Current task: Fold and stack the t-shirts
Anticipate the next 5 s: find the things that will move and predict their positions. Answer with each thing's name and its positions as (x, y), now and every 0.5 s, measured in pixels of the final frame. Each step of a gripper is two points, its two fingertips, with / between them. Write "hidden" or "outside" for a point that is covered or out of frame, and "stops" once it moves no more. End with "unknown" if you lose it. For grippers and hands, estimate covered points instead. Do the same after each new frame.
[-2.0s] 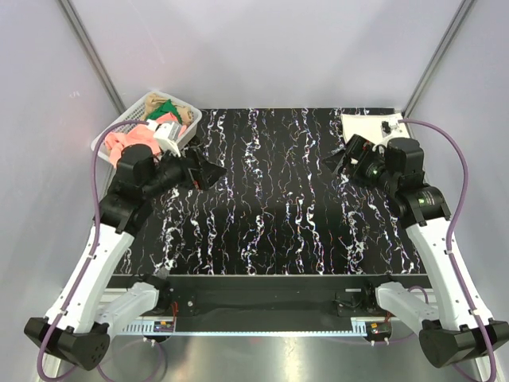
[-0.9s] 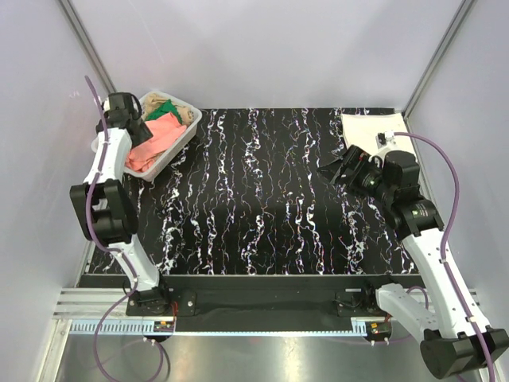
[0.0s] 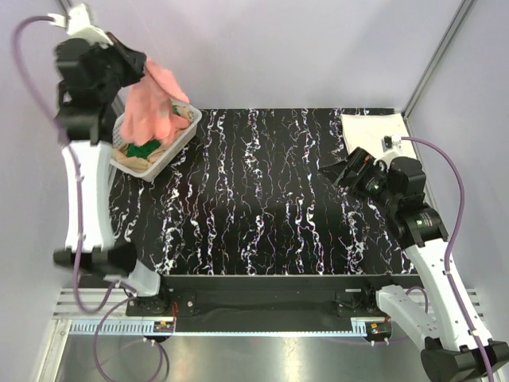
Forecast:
salmon pink t-shirt: (151, 107) (224, 208) (227, 222) (227, 219) (227, 215) (244, 205) (278, 204) (277, 201) stops
robot's left gripper: (141, 53)/(141, 53) (191, 143)/(191, 143) (201, 208)/(201, 208) (193, 208)/(193, 208) (187, 205)/(187, 205) (162, 148)/(162, 148) (178, 188)/(178, 188) (185, 185)/(185, 185) (174, 169)/(191, 164) (188, 209)/(197, 202) (188, 199)/(195, 193)
robot's right gripper: (320, 170)/(337, 179) (321, 175)/(338, 186) (308, 197)/(323, 208) (253, 205)/(266, 207) (254, 203)/(254, 203) (335, 142)/(335, 142) (323, 188)/(323, 188) (300, 174)/(300, 174) (299, 161)/(306, 161) stops

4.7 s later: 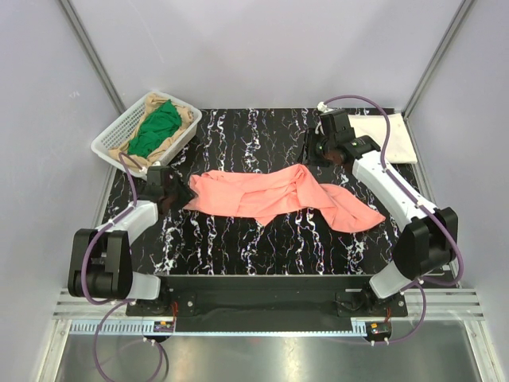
robot's left gripper: (187, 201)/(196, 194) (187, 200)/(194, 193) (188, 199)/(193, 194) (190, 191)/(194, 187) (190, 193)/(195, 189) (188, 202)/(194, 196) (190, 198)/(194, 194) (192, 195)/(196, 190) (194, 194)/(198, 190) (197, 194)/(201, 190) (199, 186)/(199, 186)
robot's right gripper: (299, 161)/(307, 162) (297, 161)/(306, 162) (297, 161)/(305, 162) (296, 165)/(305, 167) (296, 166)/(305, 168) (295, 166)/(304, 168) (295, 165)/(305, 167) (295, 165)/(305, 167) (295, 166)/(304, 168) (294, 167)/(304, 168) (298, 187)/(308, 192)

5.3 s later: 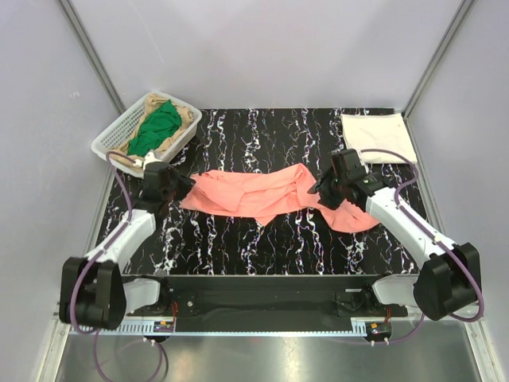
salmon pink t-shirt: (278, 198) (277, 197) (273, 196) (260, 196) (256, 199) (256, 199) (259, 200) (258, 204) (253, 206) (254, 208) (258, 212)
robot's left gripper: (193, 181)/(193, 181) (186, 173)/(186, 173) (179, 174)/(179, 174) (160, 168)/(160, 168) (165, 177)/(165, 177) (156, 178)/(156, 178) (144, 180)/(144, 180) (153, 215)/(153, 215) (121, 207)/(121, 207) (132, 205)/(132, 205) (143, 197)/(143, 197)
robot's right gripper: (310, 192)/(319, 200) (314, 205)/(320, 215) (319, 198)/(319, 198) (321, 189)/(325, 194) (296, 201)/(304, 210) (324, 194)/(324, 194) (345, 202)/(345, 202) (332, 228)/(332, 228) (329, 223)/(329, 223) (323, 222)/(332, 229) (314, 207)/(324, 210)

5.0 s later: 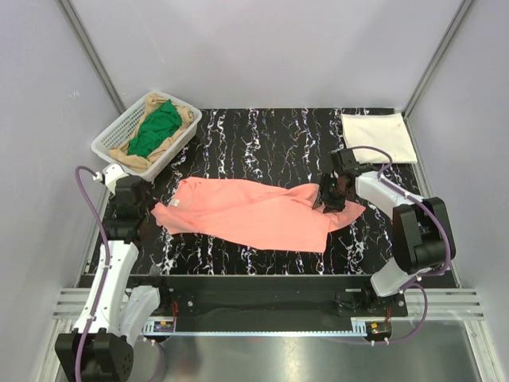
salmon pink t-shirt: (258, 213) (258, 213) (258, 213) (259, 212) (257, 203) (255, 200) (256, 206) (256, 204) (256, 204) (256, 204) (260, 189)
robot's left gripper: (144, 197)/(144, 197) (150, 192)/(150, 192) (152, 181)/(152, 181) (149, 177)/(149, 177) (150, 179)/(150, 179) (142, 180)/(142, 180) (151, 184)/(151, 184) (154, 183)/(154, 183) (162, 182)/(162, 182) (163, 181)/(163, 181) (143, 136)/(143, 136)
robot's right gripper: (314, 207)/(323, 211) (312, 210)/(317, 211) (307, 208)/(322, 209) (323, 212)/(323, 212) (331, 182)/(331, 182) (329, 191)/(329, 191) (312, 195)/(312, 195) (317, 181)/(328, 186) (325, 228)/(330, 237) (325, 231)/(327, 235) (354, 162)/(354, 162)

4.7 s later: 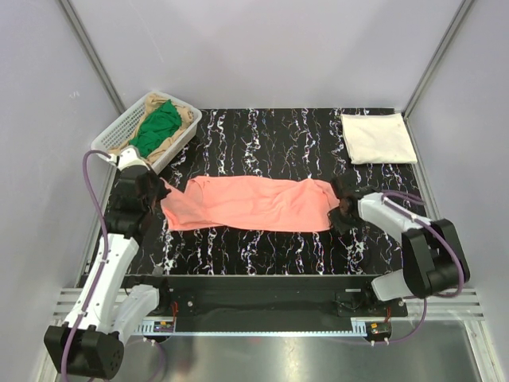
salmon pink t-shirt: (257, 204) (263, 177) (263, 203) (267, 149) (264, 152) (258, 178) (257, 199) stops
robot's left gripper: (161, 180)/(161, 180) (110, 117)/(110, 117) (98, 132)/(98, 132) (156, 71)/(156, 71) (123, 74)/(123, 74) (151, 183)/(151, 183) (163, 218)/(163, 218) (163, 216)/(163, 216) (167, 202)/(167, 202) stops
robot's right gripper: (332, 227)/(332, 227) (404, 146)/(404, 146) (418, 148)/(418, 148) (381, 62)/(381, 62) (420, 74)/(420, 74) (368, 193)/(368, 193) (356, 226)/(356, 226) (361, 226)/(361, 226) (359, 219)/(359, 219) stops

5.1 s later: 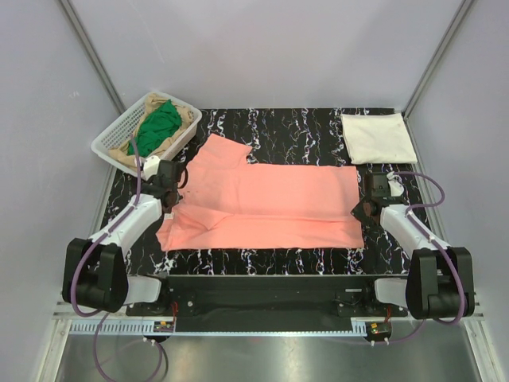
robot's left gripper: (166, 200)/(166, 200) (172, 189)/(172, 189) (175, 175)/(190, 170) (189, 215)/(189, 215) (199, 213)/(199, 213) (206, 206)/(206, 206) (216, 196)/(216, 196) (210, 180)/(210, 180) (205, 146)/(210, 145) (218, 143)/(224, 143) (200, 147)/(207, 146)
robot's right gripper: (358, 217)/(358, 217) (355, 212)/(362, 217) (336, 194)/(345, 199) (317, 191)/(325, 194) (319, 189)/(328, 192) (320, 190)/(328, 193) (320, 189)/(328, 193) (320, 187)/(329, 191) (335, 167)/(347, 175) (335, 162)/(347, 168) (273, 143)/(284, 147)

